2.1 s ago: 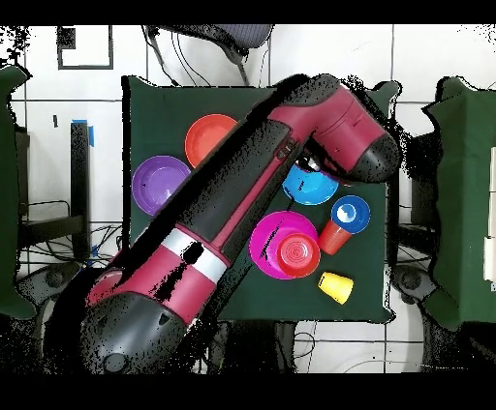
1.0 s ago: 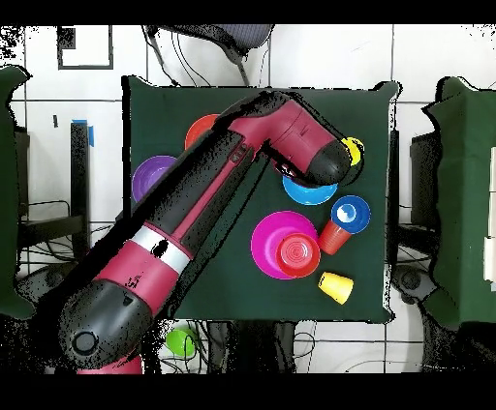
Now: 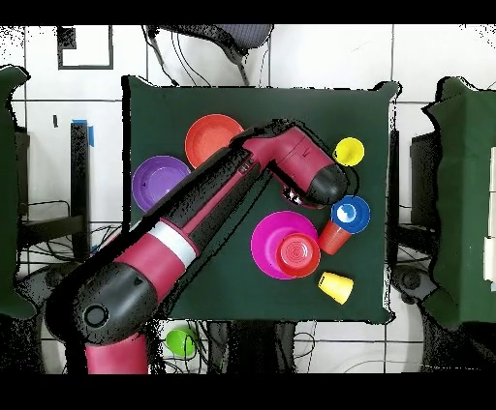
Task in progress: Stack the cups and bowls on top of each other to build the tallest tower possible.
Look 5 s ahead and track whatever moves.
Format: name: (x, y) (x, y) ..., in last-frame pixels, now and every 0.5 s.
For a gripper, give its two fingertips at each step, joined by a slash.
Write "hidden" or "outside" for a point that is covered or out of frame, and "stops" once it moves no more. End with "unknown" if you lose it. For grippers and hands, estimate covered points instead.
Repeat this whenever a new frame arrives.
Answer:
gripper: (290, 187)/(299, 175) (285, 201)/(294, 190) (285, 207)/(294, 197) (285, 210)/(295, 199) (285, 212)/(294, 201) (282, 209)/(292, 200) (282, 205)/(292, 196) (287, 200)/(298, 191) (292, 199)/(303, 190) (293, 208)/(304, 199) (295, 210)/(306, 201)

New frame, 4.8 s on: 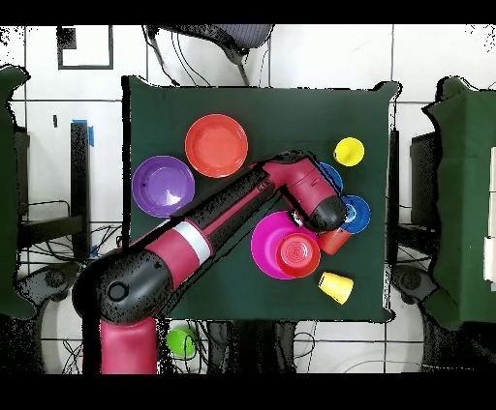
light blue bowl: (315, 187) (312, 185) (316, 182) (319, 180) (320, 178) (330, 164) (335, 156) (316, 162) (334, 171) (353, 181) (370, 193)
gripper: (293, 209)/(304, 200) (296, 211)/(306, 202) (300, 205)/(303, 202) (301, 200)/(302, 199) (302, 197)/(303, 196) (313, 185)/(313, 185) (316, 178)/(316, 178) (296, 185)/(296, 185) (287, 193)/(287, 193) (321, 199)/(321, 199) (343, 213)/(343, 213)

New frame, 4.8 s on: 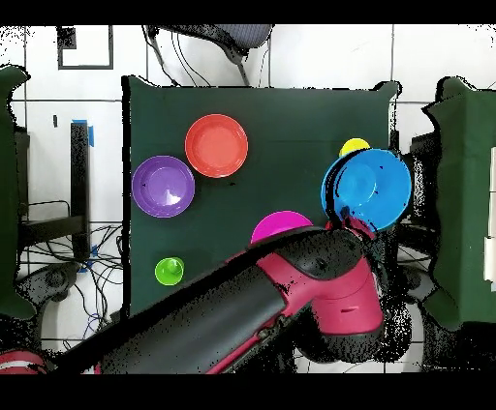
light blue bowl: (370, 190) (370, 198) (360, 200) (355, 204) (356, 210) (354, 215) (342, 226) (342, 244) (341, 263) (335, 276) (332, 280)
gripper: (341, 211)/(341, 211) (344, 218)/(344, 218) (335, 221)/(335, 221) (333, 225)/(333, 225) (337, 230)/(337, 230) (338, 237)/(338, 237) (327, 247)/(327, 247) (326, 262)/(326, 262) (317, 278)/(317, 278) (307, 288)/(307, 288) (304, 289)/(304, 289)

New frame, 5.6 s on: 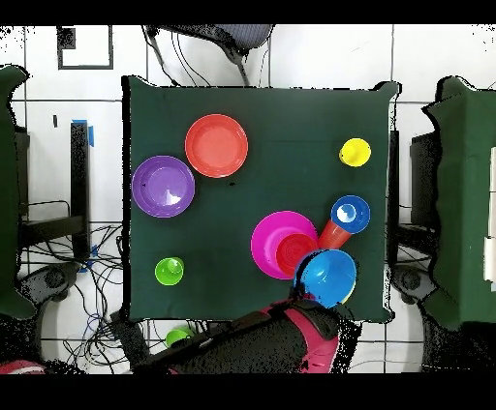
light blue bowl: (326, 278) (322, 278) (319, 277) (317, 274) (315, 272) (311, 271) (306, 271) (308, 276) (323, 277) (323, 275) (320, 273)
small red bowl: (298, 255) (298, 255) (295, 255) (291, 255) (289, 253) stops
gripper: (295, 284)/(295, 284) (292, 283)/(292, 283) (290, 282)/(290, 282) (288, 280)/(288, 280) (287, 279)/(287, 279) (285, 277)/(285, 277) (276, 285)/(276, 285) (284, 289)/(284, 289) (296, 287)/(296, 287) (293, 284)/(293, 284) (292, 284)/(292, 284)

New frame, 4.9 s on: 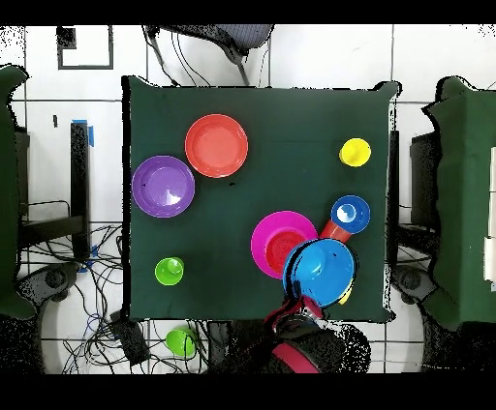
light blue bowl: (321, 273) (319, 272) (319, 272) (319, 272) (317, 272) (316, 271) (315, 271) (314, 270) (310, 269) stops
gripper: (293, 284)/(293, 284) (292, 283)/(292, 283) (292, 283)/(292, 283) (291, 283)/(291, 283) (289, 282)/(289, 282) (288, 282)/(288, 282) (287, 282)/(287, 282) (286, 282)/(286, 282) stops

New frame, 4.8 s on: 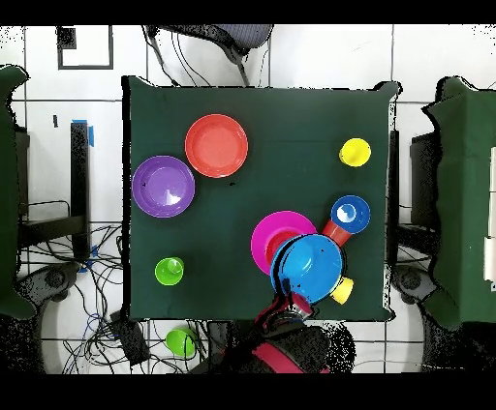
light blue bowl: (308, 268) (312, 269) (314, 267) (307, 262) (305, 261) (304, 261) (304, 261) (304, 261) (301, 259) stops
gripper: (283, 282)/(283, 282) (286, 282)/(286, 282) (287, 279)/(287, 279) (280, 274)/(280, 274) (278, 273)/(278, 273) (278, 272)/(278, 272) (280, 274)/(280, 274) (280, 275)/(280, 275) (281, 276)/(281, 276) (279, 270)/(279, 270) (279, 267)/(279, 267)

